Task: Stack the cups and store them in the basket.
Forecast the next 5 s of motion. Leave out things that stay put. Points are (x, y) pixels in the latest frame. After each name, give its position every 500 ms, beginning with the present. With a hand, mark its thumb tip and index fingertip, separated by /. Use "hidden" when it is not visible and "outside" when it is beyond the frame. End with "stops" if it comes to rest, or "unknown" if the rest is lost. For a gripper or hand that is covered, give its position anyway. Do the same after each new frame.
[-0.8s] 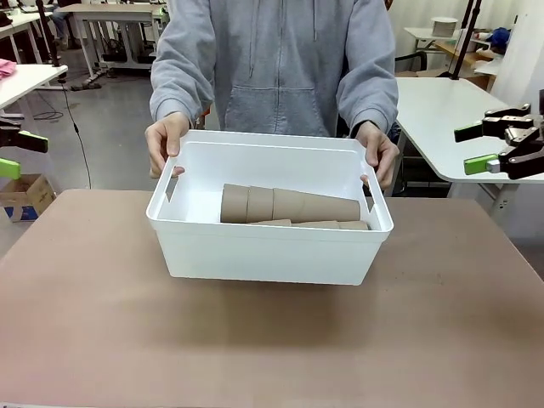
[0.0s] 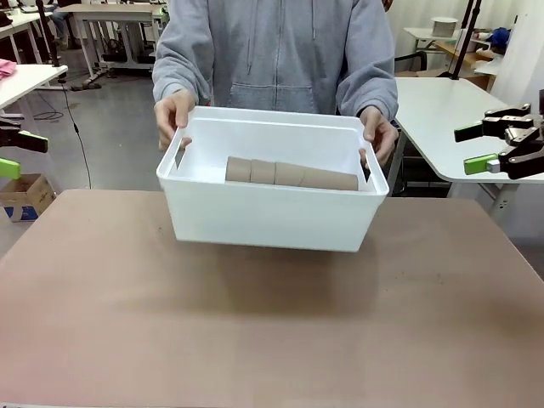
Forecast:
white plastic basket: (273, 178) (272, 136) (274, 121) (296, 115) (333, 101) (376, 79) (395, 59) (397, 57) (411, 62) (439, 68) (462, 88)
stack of brown paper cups: (291, 178) (288, 137) (285, 120) (299, 111) (336, 97) (379, 78) (394, 65) hidden hidden hidden hidden
hand on the left: (182, 126)/(173, 140) (196, 88)/(189, 100) (201, 82)/(196, 94) (221, 80)/(222, 91) (277, 73)/(283, 84) (350, 62)/(359, 69) (388, 47)/(398, 52) (396, 43)/(406, 49) (413, 49)/(422, 54) (448, 55)/(456, 60) (477, 77)/(483, 83)
hand on the right: (368, 139)/(377, 156) (353, 103)/(363, 117) (340, 86)/(351, 98) (346, 76)/(357, 83) (362, 60)/(371, 64) (375, 39)/(383, 43) (374, 24)/(382, 27) (370, 25)/(378, 28) (381, 30)/(389, 33) (408, 37)/(416, 40) outside

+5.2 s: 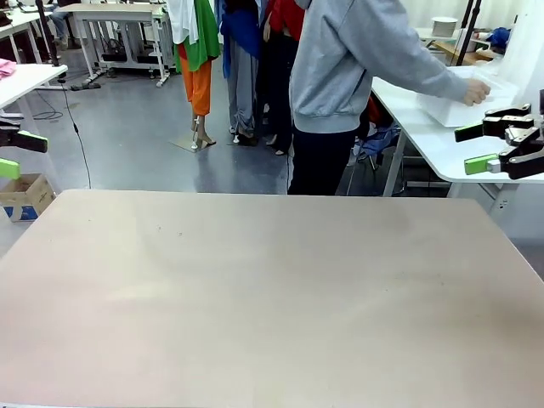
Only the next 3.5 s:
hand on the left: (484, 86)/(490, 92) (484, 93)/(489, 99) (442, 108)/(444, 116) (400, 124)/(398, 134) (358, 140)/(354, 151) (342, 146)/(340, 155) (344, 151)/(342, 161) (346, 151)/(344, 161)

